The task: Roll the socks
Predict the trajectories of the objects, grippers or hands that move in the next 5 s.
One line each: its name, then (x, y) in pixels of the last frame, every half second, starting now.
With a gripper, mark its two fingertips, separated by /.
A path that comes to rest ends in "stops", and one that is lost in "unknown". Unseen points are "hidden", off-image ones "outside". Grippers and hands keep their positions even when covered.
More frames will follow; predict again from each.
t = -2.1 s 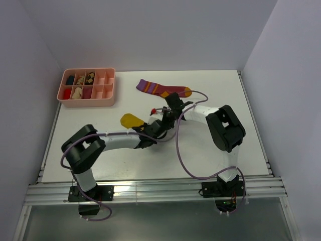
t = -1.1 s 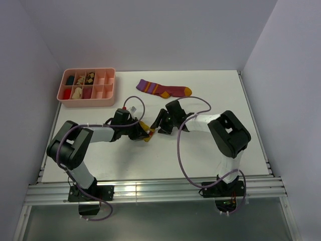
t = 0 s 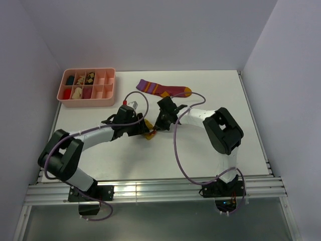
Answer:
yellow sock: (139, 125) (141, 124) (142, 124) (141, 124) (141, 124) (141, 123) (142, 123) (145, 123) stops
robot's left gripper: (141, 132)/(149, 131) (148, 130)/(160, 135) (150, 129)/(159, 135) (148, 128)/(156, 133) (151, 134)/(151, 134) (149, 134)/(149, 134) (149, 132)/(149, 132) (153, 133)/(153, 133) (154, 133)/(155, 132) (152, 126)/(160, 128) (149, 129)/(157, 134)
robot's right gripper: (155, 129)/(155, 129) (156, 126)/(156, 126) (156, 127)/(156, 127) (155, 127)/(155, 127) (155, 127)/(155, 127) (157, 121)/(163, 125) (158, 119)/(165, 124) (153, 124)/(160, 128) (160, 127)/(160, 127) stops

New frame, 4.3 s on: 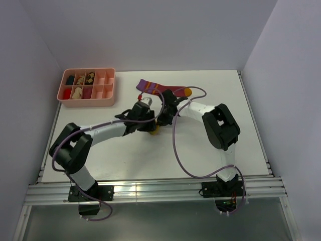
yellow sock: (145, 123) (145, 123) (145, 123) (146, 123) (147, 123) (151, 124) (152, 125) (152, 124) (152, 124) (150, 125) (149, 126)
robot's left gripper: (149, 127)/(156, 128) (150, 128)/(157, 133) (153, 130)/(156, 132) (155, 133)/(155, 133) (151, 130)/(151, 130) (156, 132)/(156, 132) (156, 132)/(156, 132) (150, 128)/(157, 128) (153, 126)/(163, 131) (155, 127)/(165, 132) (153, 131)/(161, 135)
robot's right gripper: (159, 125)/(159, 125) (158, 125)/(158, 125) (158, 126)/(158, 126) (157, 124)/(162, 126) (164, 112)/(172, 117) (158, 125)/(166, 130) (160, 125)/(163, 127) (162, 125)/(162, 125) (163, 125)/(163, 125) (161, 126)/(162, 126) (161, 126)/(161, 127)

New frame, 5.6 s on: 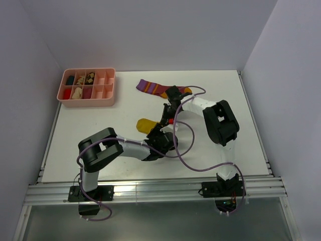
yellow sock: (148, 127) (148, 127) (146, 127) (142, 127) (139, 128) (140, 128) (140, 128) (141, 128) (142, 128) (143, 127) (149, 121)
robot's left gripper: (153, 129)/(160, 133) (157, 132)/(157, 133) (154, 132)/(154, 132) (145, 133)/(146, 133) (141, 134)/(141, 134) (141, 135)/(141, 135) (143, 134)/(143, 134) (145, 134)/(145, 134) (146, 134)/(146, 134) (146, 134)/(146, 134) (133, 134)/(140, 130)
robot's right gripper: (160, 127)/(161, 127) (160, 127)/(160, 127) (157, 123)/(163, 126) (161, 110)/(169, 113) (151, 119)/(157, 119) (146, 125)/(154, 129) (143, 125)/(150, 129) (146, 126)/(151, 130) (148, 126)/(151, 129) (148, 128)/(148, 128) (155, 119)/(155, 119)

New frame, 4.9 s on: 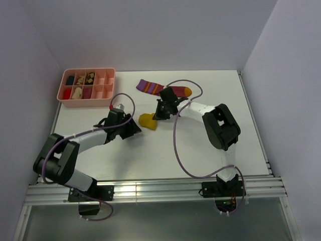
yellow sock: (148, 121) (157, 121) (157, 122) (157, 123) (156, 125) (154, 127) (151, 129) (152, 128) (154, 126) (155, 125) hidden
robot's left gripper: (133, 134)/(140, 130) (141, 130)/(150, 129) (158, 123)/(167, 125) (159, 126)/(168, 128) (162, 128)/(162, 128) (154, 131)/(154, 131) (150, 132)/(150, 132) (152, 133)/(152, 133) (151, 133)/(152, 132) (149, 127)/(155, 126) (154, 127)/(161, 128)
robot's right gripper: (155, 119)/(155, 119) (164, 119)/(164, 119) (165, 122)/(165, 122) (165, 123)/(165, 123) (164, 123)/(164, 123) (164, 112)/(172, 117) (159, 119)/(165, 123) (154, 125)/(159, 129) (155, 127)/(155, 127) (159, 119)/(159, 119) (160, 122)/(160, 122)

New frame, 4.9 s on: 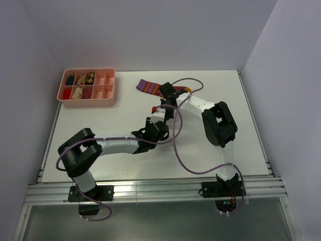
robot's left gripper: (153, 127)/(160, 129) (156, 124)/(163, 126) (154, 124)/(161, 126) (151, 127)/(158, 128) (148, 127)/(154, 127) (146, 126)/(151, 125) (134, 123)/(139, 123) (107, 86)/(111, 85) (95, 78)/(99, 77) stops
robot's right gripper: (160, 121)/(160, 121) (160, 123)/(160, 123) (159, 123)/(159, 123) (157, 123)/(158, 123) (157, 113)/(165, 117) (183, 97)/(190, 103) (196, 99)/(203, 104) (194, 101)/(201, 106) (195, 104)/(201, 108) (196, 108)/(202, 111) (196, 109)/(202, 112)

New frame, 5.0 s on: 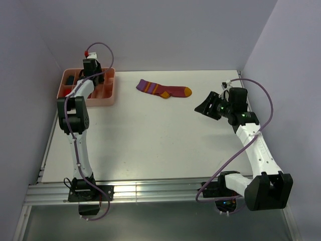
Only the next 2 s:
robot's left gripper: (97, 78)/(101, 77) (96, 81)/(103, 80) (95, 79)/(105, 76) (66, 45)/(83, 39) (29, 50)/(55, 40)
robot's right gripper: (196, 109)/(202, 112) (194, 109)/(201, 113) (195, 109)/(202, 112) (219, 79)/(231, 82) (235, 79)/(249, 84)

